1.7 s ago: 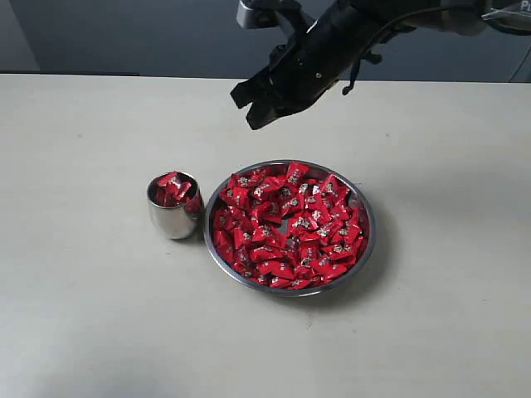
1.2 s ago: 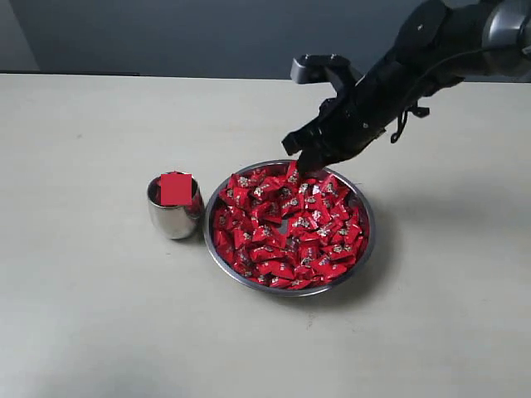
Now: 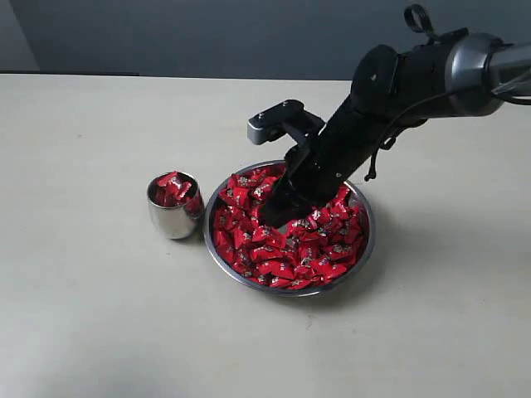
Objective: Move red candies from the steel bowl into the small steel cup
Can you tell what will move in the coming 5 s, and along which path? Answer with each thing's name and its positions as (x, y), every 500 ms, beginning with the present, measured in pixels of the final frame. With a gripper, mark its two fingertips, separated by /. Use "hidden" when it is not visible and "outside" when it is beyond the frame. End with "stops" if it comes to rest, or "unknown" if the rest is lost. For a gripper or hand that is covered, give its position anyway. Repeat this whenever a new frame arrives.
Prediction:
robot's right gripper: (269, 224)/(285, 211) (258, 235)/(274, 223) (254, 244)/(271, 231) (253, 247)/(273, 232) (256, 243)/(273, 230) (264, 239)/(272, 232) (272, 234)/(280, 227) (272, 235)/(280, 228) (272, 238)/(282, 230) (271, 236)/(281, 227) (271, 232)/(288, 218)

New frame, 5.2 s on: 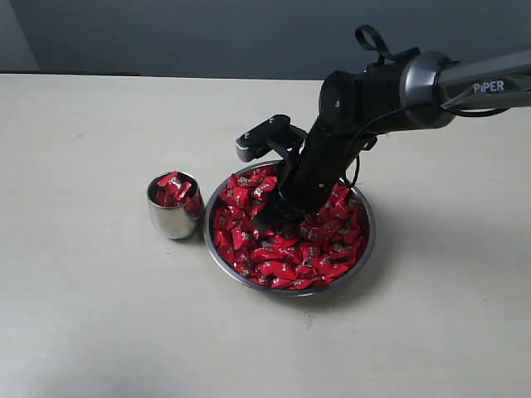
red wrapped candy: (275, 231) (272, 229) (269, 227) (268, 219) (267, 203) (267, 178) (243, 165) (213, 162) (183, 180) (175, 180) (173, 186)
robot's right gripper: (271, 232)/(289, 217) (266, 226)/(284, 212) (263, 229)/(282, 216) (268, 225)/(277, 219) (265, 199)/(274, 192) (270, 180)/(280, 173) (256, 152)/(267, 146) (194, 164)/(205, 159) (167, 167)/(178, 161) (162, 176)/(173, 171) (158, 176)/(175, 167)

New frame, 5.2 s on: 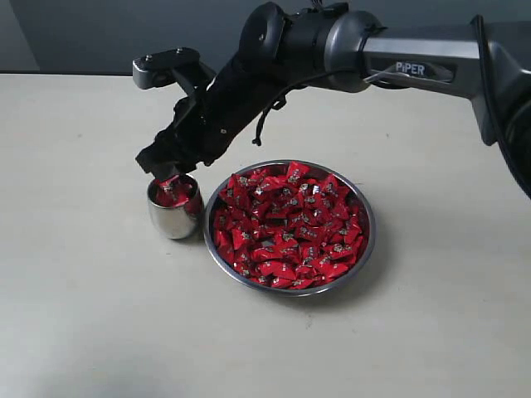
robot's right gripper: (152, 177)/(175, 166) (144, 173)/(177, 157) (162, 158)/(173, 152) (164, 100)/(164, 100) (200, 91)/(200, 91) (313, 65)/(313, 65) (493, 34)/(493, 34) outside (487, 73)/(487, 73) (526, 53)/(526, 53) outside

